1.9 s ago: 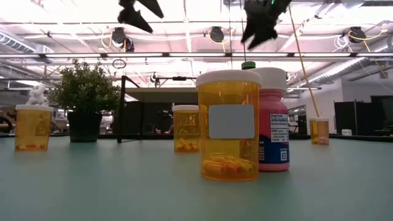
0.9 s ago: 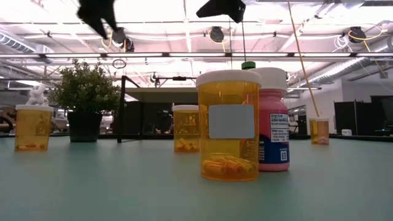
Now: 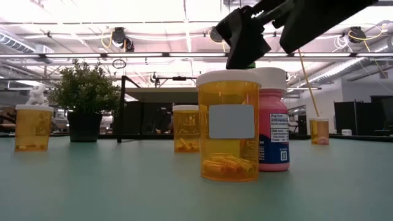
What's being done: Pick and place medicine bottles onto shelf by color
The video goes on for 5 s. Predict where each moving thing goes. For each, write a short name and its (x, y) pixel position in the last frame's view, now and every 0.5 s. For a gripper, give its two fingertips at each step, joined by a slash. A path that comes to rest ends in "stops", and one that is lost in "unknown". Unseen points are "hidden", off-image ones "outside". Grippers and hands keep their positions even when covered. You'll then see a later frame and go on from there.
pink Pepto bottle: (269, 120) (271, 120) (273, 119) (252, 34) hidden hidden hidden hidden hidden hidden hidden
left gripper: outside (92, 10)/(101, 0) (102, 17)/(112, 2) outside outside outside outside outside outside outside outside
right gripper: (281, 44)/(288, 53) (307, 93)/(313, 103) (276, 82)/(289, 86) (251, 16)/(263, 17) outside outside outside outside outside outside outside

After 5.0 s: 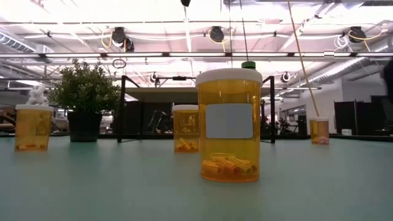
pink Pepto bottle: hidden (253, 4) hidden hidden hidden (251, 76) stops
left gripper: outside (191, 14)/(192, 12) (185, 24)/(188, 20) (179, 33)/(184, 28) (173, 42)/(179, 36) (171, 43)/(178, 37) (180, 31)/(184, 27) (192, 16)/(193, 14) (211, 12)/(213, 9) (220, 15)/(222, 13) outside
right gripper: outside outside outside outside (242, 66)/(247, 70) (246, 66)/(250, 70) (256, 41)/(259, 44) (266, 10)/(270, 12) (309, 33)/(328, 43) (343, 67)/(366, 90) (335, 77)/(351, 103)

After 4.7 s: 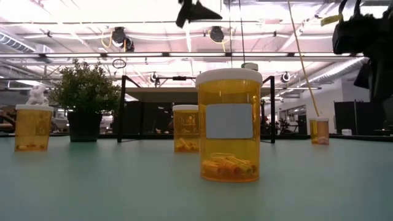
amber pill bottle: (187, 128) (187, 128) (187, 128) (187, 128) (187, 128) (187, 128) (187, 128) (187, 128) (187, 128) (189, 115) (198, 57)
left gripper: (221, 19)/(222, 17) outside outside outside (161, 13)/(163, 11) (155, 24)/(156, 10) (134, 44)/(136, 41) (126, 48)/(129, 44) (121, 47)/(123, 43) (119, 44)/(122, 41) (120, 43)/(123, 39)
right gripper: (355, 84)/(376, 114) (321, 72)/(334, 96) (287, 60)/(293, 78) (253, 48)/(251, 60) (209, 33)/(210, 45) (195, 48)/(201, 60) (174, 67)/(182, 77) (177, 95)/(184, 102) (182, 112)/(185, 116) (180, 96)/(187, 100) (192, 42)/(207, 46)

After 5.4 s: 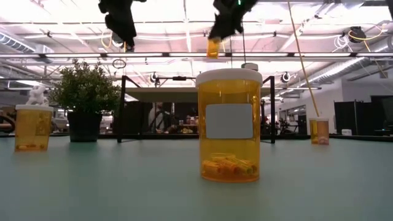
left gripper: (133, 47)/(136, 36) (132, 50)/(139, 42) (131, 52)/(140, 45) (130, 53)/(138, 46) (128, 53)/(136, 47) (133, 52)/(141, 47) (138, 51)/(148, 48) (137, 53)/(146, 50) stops
right gripper: (209, 38)/(219, 40) (206, 60)/(216, 61) (205, 73)/(214, 74) (205, 73)/(214, 75) (210, 58)/(220, 63) (242, 35)/(250, 41) (283, 50)/(295, 53) (298, 93)/(313, 93) (308, 120)/(323, 117) stops

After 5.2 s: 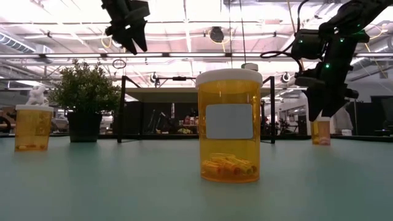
amber pill bottle: (319, 131) (309, 85) (249, 6) hidden hidden hidden hidden hidden hidden hidden hidden
left gripper: (136, 55)/(146, 52) (136, 53)/(147, 51) (141, 52)/(150, 48) (138, 53)/(149, 49) (136, 53)/(147, 49) (135, 54)/(146, 50) (135, 53)/(146, 50) (146, 46)/(154, 41) (167, 31)/(174, 23) (157, 33)/(163, 27) (141, 39)/(146, 34)
right gripper: (311, 121)/(324, 117) (301, 74)/(317, 74) (251, 0)/(258, 3) (231, 37)/(239, 40) (211, 74)/(221, 76) (211, 75)/(223, 76) (212, 54)/(223, 59) (215, 24)/(223, 33) outside outside outside

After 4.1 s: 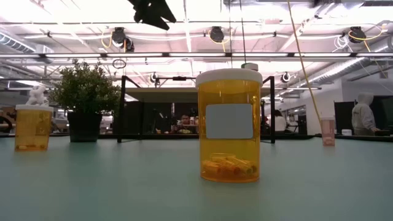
amber pill bottle with white label: (230, 125) (230, 125) (230, 125) (227, 119) (215, 96) (204, 72) (207, 46) (217, 51) (222, 76) stops
left gripper: (168, 29)/(176, 21) (153, 35)/(159, 29) (137, 40)/(142, 36) (126, 44)/(130, 41) (126, 43)/(130, 38) (126, 42)/(130, 34) (128, 42)/(133, 36) (129, 47)/(135, 43) (125, 52)/(133, 50) (123, 54)/(133, 53) (123, 55)/(133, 54)
right gripper: outside outside outside (195, 79)/(207, 72) (196, 59)/(207, 57) (196, 39)/(206, 41) (204, 25)/(215, 32) (214, 42)/(225, 47) (218, 68)/(229, 70) (217, 66)/(226, 69) (212, 43)/(216, 47)

